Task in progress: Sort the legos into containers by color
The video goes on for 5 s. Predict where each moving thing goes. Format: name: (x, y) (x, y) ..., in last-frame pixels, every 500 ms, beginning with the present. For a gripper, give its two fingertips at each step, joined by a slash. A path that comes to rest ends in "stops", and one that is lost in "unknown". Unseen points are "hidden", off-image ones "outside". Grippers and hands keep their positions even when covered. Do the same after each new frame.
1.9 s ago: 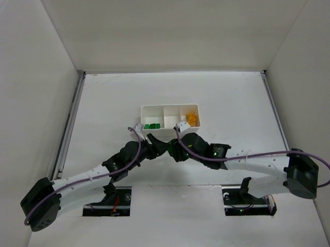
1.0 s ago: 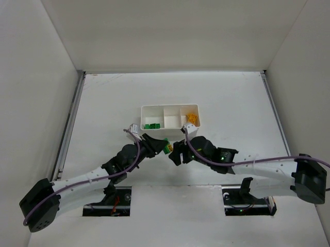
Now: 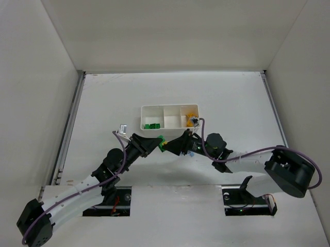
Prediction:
orange lego brick: (165, 144) (164, 144) (164, 144) (166, 144) (172, 138) (183, 121) (186, 115) hidden (185, 116) stops
long green lego brick: (162, 147) (161, 148) (160, 148) (161, 148) (161, 146) (159, 143) (162, 141) (163, 141) (165, 143) (161, 159) (164, 163)
green lego brick: (161, 139) (160, 139) (159, 139) (160, 140) (159, 139) (157, 135) (161, 134) (162, 133) (164, 135) (163, 151) (166, 154)
robot's left gripper: (159, 139)/(161, 138) (159, 140)/(160, 139) (158, 140)/(159, 138) (159, 141)/(160, 140) (158, 141)/(159, 139) (155, 135)/(157, 134) (158, 135)/(160, 134) (159, 134)/(162, 133) (163, 136)/(164, 133) (164, 152)/(162, 150) (167, 156)/(165, 153)
robot's right gripper: (162, 146)/(165, 144) (161, 147)/(163, 146) (163, 146)/(163, 146) (165, 147)/(166, 147) (170, 142)/(171, 142) (183, 116)/(186, 115) (184, 118)/(189, 118) (183, 111)/(193, 111) (177, 127)/(182, 123) (174, 149)/(175, 138) (173, 162)/(170, 149)

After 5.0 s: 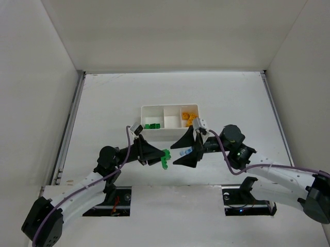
long green lego brick: (164, 163) (167, 163) (166, 163) (166, 163) (166, 161) (165, 151) (159, 141) (148, 129) (139, 120) (144, 115) (151, 115)
green lego brick: (167, 154) (169, 154) (169, 154) (169, 154) (169, 152) (169, 144) (173, 139) (164, 125) (154, 114) hidden hidden
robot's left gripper: (167, 155)/(165, 153) (170, 156)/(168, 153) (170, 156)/(168, 153) (170, 156)/(168, 153) (170, 156)/(167, 151) (169, 155)/(168, 151) (164, 150)/(163, 147) (154, 137)/(152, 135) (145, 126)/(145, 124) (148, 122)/(150, 120) (154, 119)/(159, 117)
robot's right gripper: (173, 162)/(170, 148) (168, 160)/(167, 150) (167, 158)/(166, 151) (167, 159)/(166, 151) (167, 157)/(166, 150) (167, 148)/(168, 142) (170, 144)/(170, 138) (162, 128)/(165, 125) (151, 115)/(155, 113) (155, 111)/(162, 109) (184, 121)/(191, 120)

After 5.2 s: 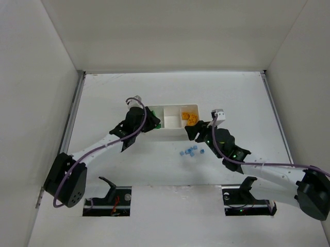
small light blue lego: (202, 151) (202, 151) hidden hidden hidden hidden hidden hidden hidden hidden (172, 118)
robot's left gripper: (154, 122)/(159, 120) (149, 123)/(158, 120) (166, 122)/(171, 122) (173, 148)/(180, 150) (179, 153)/(186, 156) (178, 153)/(185, 156) (179, 152)/(185, 155) (180, 151)/(183, 152) (168, 137)/(171, 138) (159, 132)/(162, 132) (167, 122)/(171, 122)
robot's right gripper: (185, 126)/(194, 125) (190, 133)/(200, 132) (199, 141)/(203, 141) (200, 148)/(207, 149) (198, 150)/(203, 150) (199, 149)/(201, 149) (200, 141)/(202, 141) (200, 133)/(201, 134) (180, 118)/(182, 118) (171, 113)/(179, 113) (189, 131)/(192, 131)

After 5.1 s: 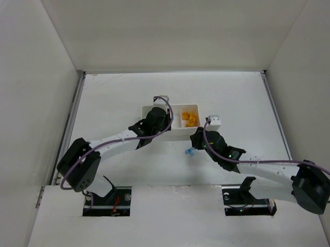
small light blue lego: (187, 152) hidden hidden hidden hidden hidden hidden (173, 122) stops
robot's left gripper: (168, 120)/(171, 121) (167, 118)/(174, 119) (161, 127)/(168, 128) (158, 130)/(165, 131) (156, 129)/(163, 129) (154, 130)/(161, 130) (160, 141)/(167, 142) (176, 152)/(182, 154) (187, 152)/(193, 155) (190, 153)/(195, 155) (192, 154)/(196, 157)
robot's right gripper: (191, 136)/(195, 136) (187, 153)/(194, 152) (183, 151)/(191, 149) (184, 151)/(191, 149) (186, 150)/(190, 149) (180, 130)/(185, 129) (171, 115)/(178, 114) (186, 113)/(188, 113) (200, 123)/(205, 124) stops

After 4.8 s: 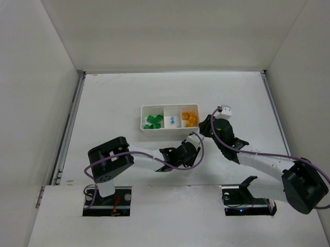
small light blue lego: hidden hidden hidden (174, 138) (172, 134) (173, 119) (178, 122) hidden (179, 122) stops
small light blue lego: hidden hidden hidden (195, 147) hidden hidden hidden hidden (178, 126) stops
robot's left gripper: (192, 154)/(196, 157) (191, 154)/(194, 156) (184, 152)/(187, 153) (170, 139)/(173, 140) (169, 138)/(172, 139) (170, 120)/(173, 121) (168, 115)/(175, 115) (143, 123)/(150, 122) (130, 130)/(138, 128) (132, 130)/(140, 128) (133, 131)/(141, 128)
robot's right gripper: (200, 123)/(205, 124) (202, 127)/(205, 127) (198, 142)/(202, 142) (194, 149)/(200, 149) (194, 147)/(198, 147) (196, 138)/(198, 138) (189, 127)/(191, 127) (170, 117)/(178, 116) (188, 140)/(193, 139) (186, 150)/(193, 150) (191, 148)/(192, 148)

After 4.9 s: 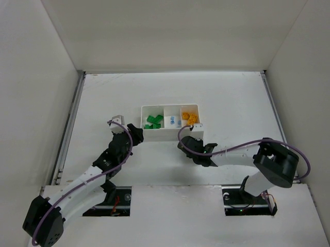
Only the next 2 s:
oblong light blue lego: hidden (184, 129) (171, 123) (170, 128) (170, 128)
robot's left gripper: (133, 131)/(141, 129) (125, 132)/(139, 127) (115, 138)/(131, 129) (115, 140)/(130, 131) (116, 143)/(132, 134)
robot's right gripper: (190, 148)/(192, 148) (183, 131)/(185, 131) (171, 114)/(179, 114) (205, 119)/(207, 119) (222, 130)/(230, 134)

